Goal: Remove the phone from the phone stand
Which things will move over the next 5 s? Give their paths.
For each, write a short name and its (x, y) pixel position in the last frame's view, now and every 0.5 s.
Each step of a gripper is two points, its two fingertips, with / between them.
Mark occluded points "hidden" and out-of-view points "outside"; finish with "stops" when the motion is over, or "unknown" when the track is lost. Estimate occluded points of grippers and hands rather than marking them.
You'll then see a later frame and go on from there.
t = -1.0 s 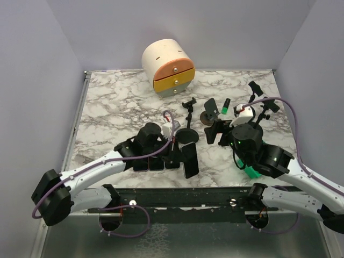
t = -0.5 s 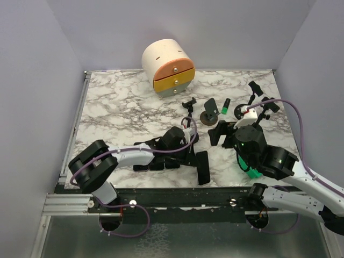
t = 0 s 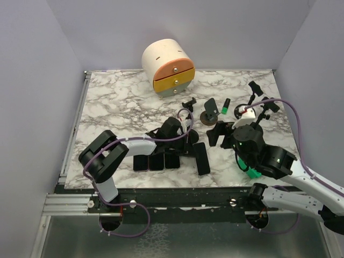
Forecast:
black round-base phone stand: (188, 123) (188, 123) (188, 123) (188, 123) (188, 123) (187, 123) (186, 121) (185, 113) (179, 115) (179, 112) (181, 111)
robot's left gripper: (197, 156)/(198, 156) (188, 160)/(195, 160) (169, 135)/(182, 136) (170, 117)/(184, 112) (180, 116)/(194, 114) (183, 116)/(191, 115) (187, 115)/(190, 115) (189, 100)/(191, 100) (182, 104)/(184, 104) (185, 94)/(187, 95) (190, 102)/(192, 103)
robot's right gripper: (208, 131)/(227, 130) (207, 131)/(226, 130) (199, 134)/(218, 132) (199, 132)/(218, 129) (201, 129)/(221, 126) (205, 128)/(225, 126) (209, 128)/(229, 126) (213, 128)/(233, 126) (217, 130)/(237, 128) stops

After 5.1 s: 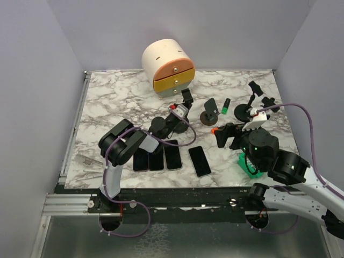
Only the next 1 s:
robot's left gripper: (190, 102)/(192, 104) (175, 108)/(190, 119) (155, 106)/(173, 110)

